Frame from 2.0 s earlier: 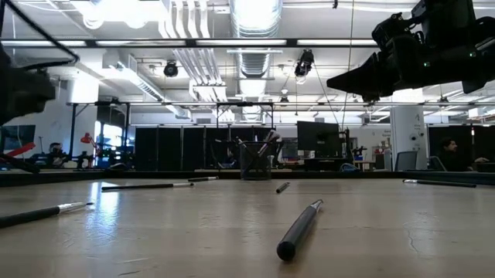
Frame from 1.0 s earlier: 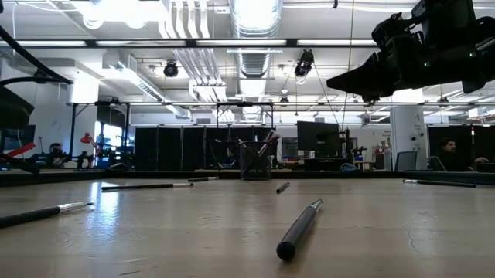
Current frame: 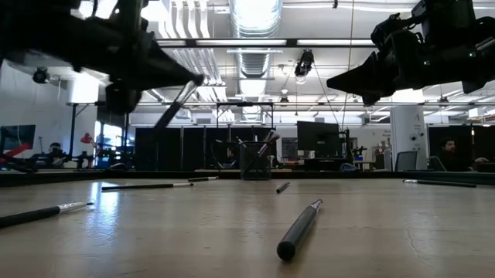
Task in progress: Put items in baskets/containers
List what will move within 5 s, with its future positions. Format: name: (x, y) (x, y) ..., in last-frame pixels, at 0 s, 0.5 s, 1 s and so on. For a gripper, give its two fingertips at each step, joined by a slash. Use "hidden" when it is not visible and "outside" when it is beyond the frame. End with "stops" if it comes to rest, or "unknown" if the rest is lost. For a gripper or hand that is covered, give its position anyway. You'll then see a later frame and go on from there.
black makeup brush with rounded bristles: (172, 109) (227, 93) (257, 114) (254, 135) (254, 148) (254, 154) stops
robot's left gripper: (195, 74)/(195, 74) (233, 67)/(233, 67) (257, 89)/(257, 89) (253, 111)/(253, 111) (254, 121)/(254, 121) (252, 121)/(253, 120) (245, 106)/(245, 106) (229, 113)/(229, 113) (232, 109)/(232, 109) (232, 112)/(232, 112) (232, 115)/(232, 115)
robot's right gripper: (326, 85)/(326, 85) (326, 85)/(326, 85) (326, 85)/(326, 86) (329, 93)/(329, 94) (329, 93)/(329, 94) (329, 93)/(329, 93) (330, 98)/(330, 98) (337, 124)/(337, 124) (395, 156)/(396, 156) (402, 172)/(409, 172) (405, 187)/(409, 186)

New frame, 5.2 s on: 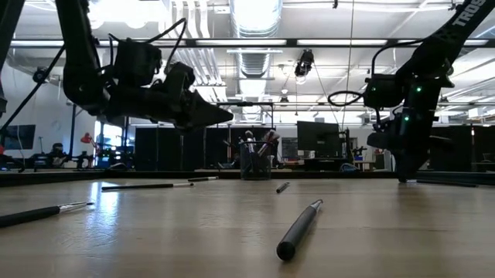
thin black makeup brush: (439, 183) (407, 172) (367, 127) (327, 82) (312, 60) (307, 50) (286, 62) (258, 95) (249, 127) (250, 148) (251, 156)
robot's left gripper: (232, 117)/(232, 117) (241, 121)/(241, 121) (272, 100)/(272, 99) (304, 66)/(306, 56) (310, 50)/(311, 40) (312, 36)/(312, 35) (285, 51)/(285, 51) (255, 88)/(255, 88) (251, 121)/(251, 121) (250, 132)/(250, 132) (245, 126)/(248, 124)
robot's right gripper: (402, 183)/(403, 183) (371, 161)/(371, 162) (329, 84)/(329, 84) (310, 41)/(310, 41) (304, 20)/(304, 20) (302, 13)/(302, 14) (307, 27)/(306, 34) (305, 45)/(305, 45) (305, 47)/(305, 48) stops

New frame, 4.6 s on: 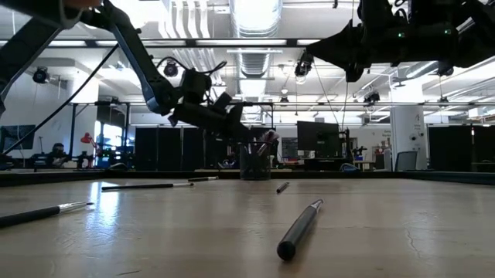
thin black makeup brush: (148, 186) (148, 186) (148, 186) (148, 186) (148, 186) (149, 186) (178, 160) (207, 119) (227, 95) (243, 80) (246, 89)
robot's left gripper: (249, 134)/(251, 134) (242, 121)/(245, 120) (214, 110)/(215, 109) (167, 148)/(168, 148) (177, 171)/(182, 170) (183, 185)/(187, 185) (208, 162)/(208, 162) (226, 91)/(226, 91) (245, 54)/(245, 54) (254, 42)/(254, 42) (250, 58)/(250, 56)
robot's right gripper: (305, 51)/(305, 51) (305, 52)/(305, 52) (308, 77)/(308, 77) (303, 86)/(303, 86) (294, 89)/(294, 89) (294, 89)/(294, 89) (296, 91)/(295, 91) (295, 102)/(295, 102) (257, 75)/(257, 85) (243, 58)/(243, 68) (245, 71)/(245, 72)

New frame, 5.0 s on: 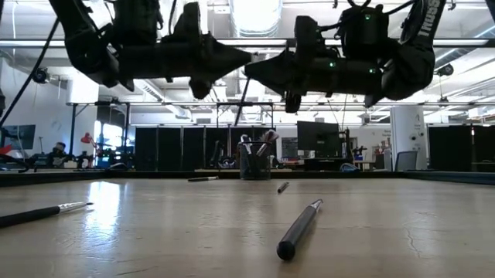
thin black makeup brush: (246, 89) (253, 112) (258, 134) (259, 152) stops
fine-tipped black makeup brush: (39, 214) (39, 214) (39, 214) (39, 214) (39, 214) (39, 214) (39, 214) (38, 214) (37, 213) (37, 212) (116, 180)
robot's left gripper: (250, 58)/(250, 56) (218, 64)/(218, 59) (217, 65)/(217, 60) (217, 67)/(217, 62) (217, 75)/(217, 71) (216, 107)/(216, 107) (145, 133)/(145, 133) (94, 175)/(111, 172) (63, 188)/(97, 185) (63, 210)/(75, 210) (148, 140)/(148, 140)
robot's right gripper: (245, 71)/(245, 72) (263, 90)/(263, 90) (255, 117)/(255, 117) (255, 128)/(258, 129) (264, 123)/(265, 124) (299, 113)/(299, 113) (315, 102)/(315, 102) (315, 98)/(315, 98) (324, 106)/(324, 106) (327, 109)/(327, 109) (312, 91)/(312, 91)

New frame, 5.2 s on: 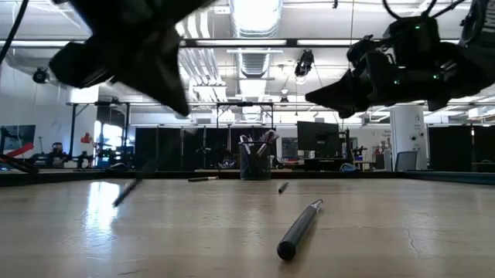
fine-tipped black makeup brush: (155, 164) (231, 193) (273, 202) (302, 204) (292, 200) (290, 197) (291, 195) (291, 195) (292, 174) (294, 122) (273, 111)
thick black makeup brush: (300, 228) (300, 228) (300, 228) (296, 227) (290, 222) stops
robot's left gripper: (181, 105)/(182, 105) (214, 95)/(214, 95) (223, 162)/(244, 150) (223, 206)/(248, 209) (220, 230)/(221, 230) (219, 233)/(219, 233) (217, 241)/(217, 241) (219, 239)/(219, 239) (220, 237)/(220, 237) (223, 89)/(230, 85) (239, 65)/(242, 56)
robot's right gripper: (305, 98)/(304, 99) (296, 116)/(296, 116) (300, 119)/(300, 119) (299, 118)/(298, 118) (304, 125)/(303, 125) (356, 150)/(343, 155) (355, 151)/(341, 156) (348, 196)/(328, 199) (339, 196)/(338, 196) (335, 132)/(334, 132) (322, 100)/(321, 100)

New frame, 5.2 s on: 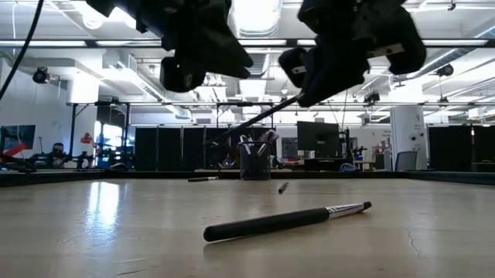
fine-tipped black makeup brush: (258, 117) (230, 98) (232, 99) (234, 100) (237, 89) (242, 96) (248, 120) (253, 144) (255, 153) stops
robot's left gripper: (244, 69)/(247, 61) (239, 79)/(241, 72) (244, 84)/(246, 78) (250, 84)/(250, 83) (244, 78)/(244, 77) (254, 84)/(254, 84) (262, 111)/(262, 111) (262, 125)/(263, 123) (259, 115)/(260, 113) (238, 104)/(238, 104) (226, 104)/(226, 104)
robot's right gripper: (305, 104)/(305, 104) (271, 89)/(271, 89) (263, 78)/(263, 78) (279, 85)/(271, 87) (289, 101)/(289, 101) (283, 101)/(283, 101) (280, 100)/(280, 100) (280, 102)/(280, 102) (283, 106)/(283, 106) (309, 135)/(309, 135) (423, 136)/(424, 136)

